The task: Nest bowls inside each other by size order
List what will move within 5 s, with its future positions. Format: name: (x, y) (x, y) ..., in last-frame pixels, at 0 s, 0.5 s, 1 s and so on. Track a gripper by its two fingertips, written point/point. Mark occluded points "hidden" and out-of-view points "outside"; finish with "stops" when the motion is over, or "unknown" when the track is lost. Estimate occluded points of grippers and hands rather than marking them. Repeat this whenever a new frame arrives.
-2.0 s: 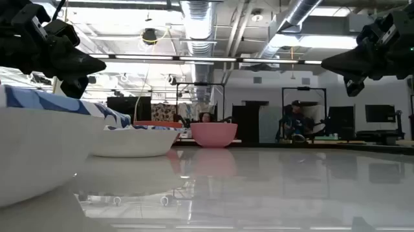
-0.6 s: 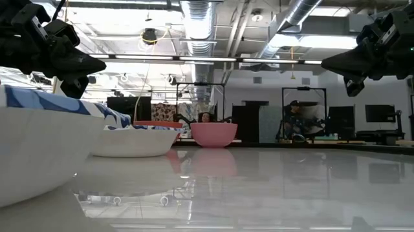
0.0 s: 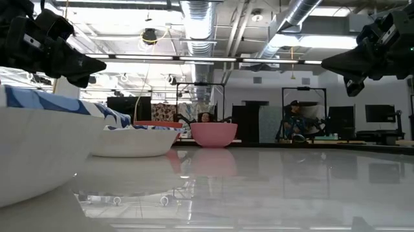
robot's left gripper: (103, 67)/(103, 67) (103, 67)/(103, 67) (110, 65)/(110, 65) (111, 11)/(111, 11) outside outside outside outside outside outside outside
robot's right gripper: (320, 67)/(319, 69) (320, 67)/(319, 69) (320, 67)/(319, 69) (320, 67)/(319, 70) (319, 66)/(318, 69) (322, 28)/(321, 31) outside/(318, 2) (289, 14)/(287, 31) (279, 25)/(278, 42) stops

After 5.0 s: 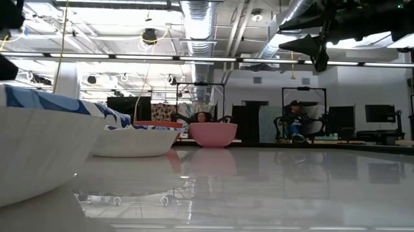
white paper bowl with blue pattern: hidden hidden hidden hidden hidden hidden hidden (52, 16) (95, 15) (156, 40) (183, 33)
robot's left gripper: outside outside outside outside outside outside outside outside (111, 9)/(111, 9) (140, 31)/(140, 31) (163, 20)/(163, 20)
robot's right gripper: (278, 27)/(277, 45) (278, 27)/(277, 45) (278, 27)/(277, 45) (278, 27)/(277, 45) (278, 28)/(277, 46) (278, 28)/(277, 45) (278, 28)/(277, 46) (277, 29)/(277, 47) (276, 33)/(278, 49) (265, 46)/(268, 63) (252, 31)/(255, 49)

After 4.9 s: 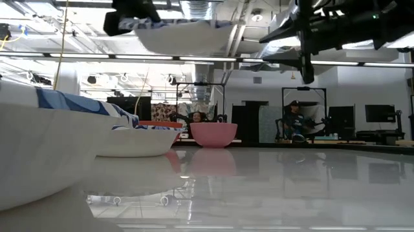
white paper bowl with blue pattern: (181, 35) (190, 24) (192, 24) (189, 31) (185, 37) (185, 39) (187, 38) (191, 34) (198, 25) (197, 29) (198, 33)
robot's left gripper: (160, 23)/(160, 23) (168, 13)/(168, 13) (169, 17)/(169, 17) (165, 15)/(165, 15) (159, 26)/(159, 26) (159, 28)/(159, 27) (160, 27)/(160, 27) (164, 23)/(164, 23) (169, 16)/(169, 16) (168, 18)/(168, 18) (167, 22)/(169, 19)
robot's right gripper: (257, 38)/(260, 56) (249, 27)/(255, 43) (243, 32)/(250, 48) (240, 37)/(247, 54) (238, 34)/(244, 50) (233, 22)/(238, 39) (230, 10)/(236, 35) (229, 10)/(236, 35) (228, 12)/(235, 36) (224, 24)/(227, 35) (226, 31)/(226, 31)

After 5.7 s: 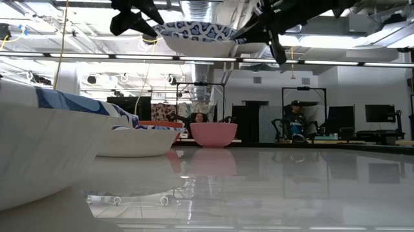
white paper bowl with blue pattern: (199, 39) (178, 35) (156, 31) (144, 39) (138, 54) (132, 70) (136, 93) (141, 117) (138, 121) (135, 128) (135, 133)
robot's left gripper: (156, 36)/(162, 26) (141, 14)/(145, 2) (127, 3)/outside (123, 10)/outside (122, 11)/(127, 1) (119, 15)/(125, 4) stops
robot's right gripper: (229, 41)/(229, 41) (229, 47)/(229, 47) (199, 47)/(199, 47) (174, 53)/(174, 53) (173, 61)/(173, 62) (171, 76)/(171, 76) (172, 100)/(172, 100) (175, 113)/(175, 113) (173, 112)/(177, 117) (166, 102)/(177, 117) (165, 87)/(175, 99)

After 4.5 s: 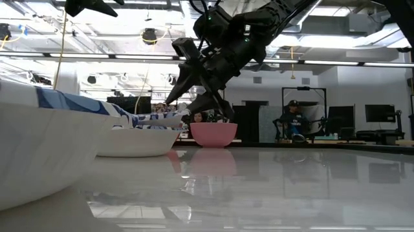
robot's left gripper: (119, 15)/(124, 5) (119, 15)/(124, 5) (117, 13)/(121, 2) (118, 1)/outside (123, 6)/outside outside outside outside (130, 21)/(128, 6) (123, 32)/(122, 27) (116, 42)/(116, 42)
robot's right gripper: (166, 102)/(177, 117) (165, 87)/(175, 99) (180, 27)/(182, 32) (195, 53)/(196, 54) (176, 86)/(176, 86) (167, 74)/(167, 74) (173, 102)/(173, 102) (183, 115)/(183, 115) (185, 120)/(185, 120) stops

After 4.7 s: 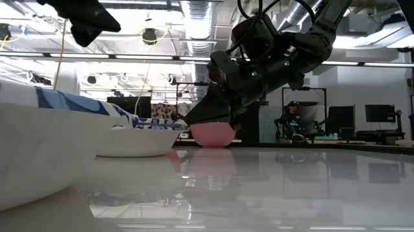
robot's left gripper: (119, 28)/(119, 28) (115, 56)/(115, 56) (102, 83)/(102, 83) (92, 95)/(92, 95) (88, 104)/(88, 104) (85, 112)/(85, 112) (86, 113)/(86, 113) (89, 115)/(89, 115) (115, 78)/(115, 78) outside outside
robot's right gripper: (184, 119)/(185, 120) (184, 119)/(185, 120) (184, 119)/(185, 120) (184, 119)/(185, 120) (180, 108)/(180, 109) (181, 111)/(182, 111) (185, 119)/(185, 120) (182, 111)/(182, 111) (168, 85)/(168, 85) (175, 11)/(175, 11) outside

